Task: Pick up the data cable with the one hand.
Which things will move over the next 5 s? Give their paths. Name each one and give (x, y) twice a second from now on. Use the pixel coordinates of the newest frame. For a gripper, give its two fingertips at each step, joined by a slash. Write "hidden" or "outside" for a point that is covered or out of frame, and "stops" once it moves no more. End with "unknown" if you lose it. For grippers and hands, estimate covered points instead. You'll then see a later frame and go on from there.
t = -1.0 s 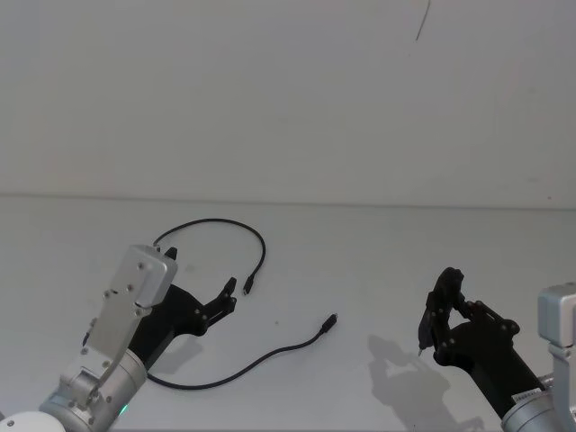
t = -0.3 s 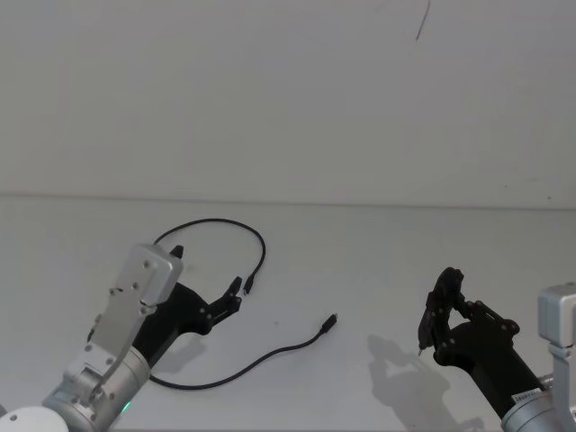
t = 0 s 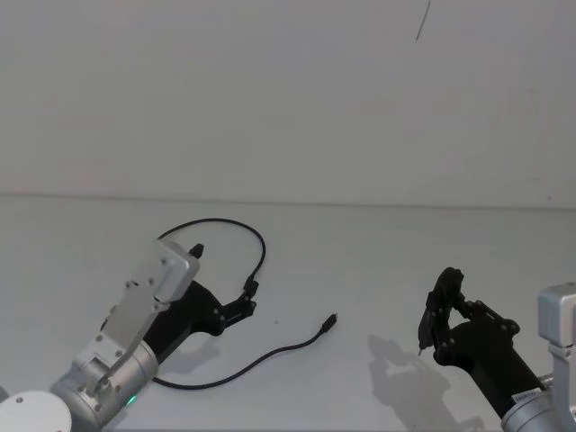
robot's left gripper: (206, 246)/(257, 285) (241, 268)/(280, 317) (262, 314)/(288, 371) (262, 332)/(287, 387) (256, 327)/(288, 374) (261, 332)/(297, 374) (270, 340)/(298, 369) (279, 351)/(289, 361) (282, 355)/(285, 357) (279, 350)/(282, 353) (270, 364)/(272, 368)

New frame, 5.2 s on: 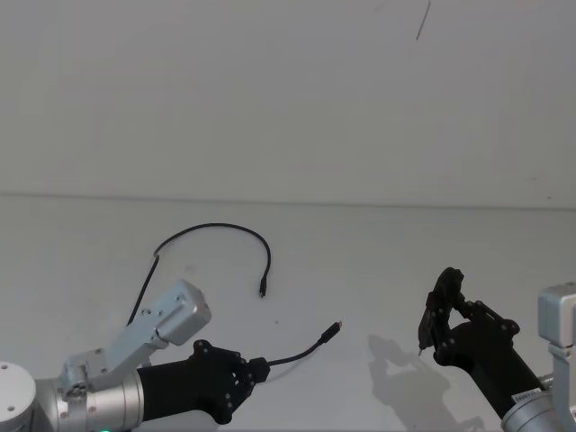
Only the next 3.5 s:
black test pen: (439, 307) (435, 295) (425, 278) (405, 263) (387, 263) (376, 269) (371, 272) (370, 269)
robot's right gripper: (434, 299)/(450, 294) (434, 293)/(451, 289) (419, 266)/(435, 262) (401, 249)/(416, 245) (384, 253)/(399, 248) (372, 258)/(386, 254) stops

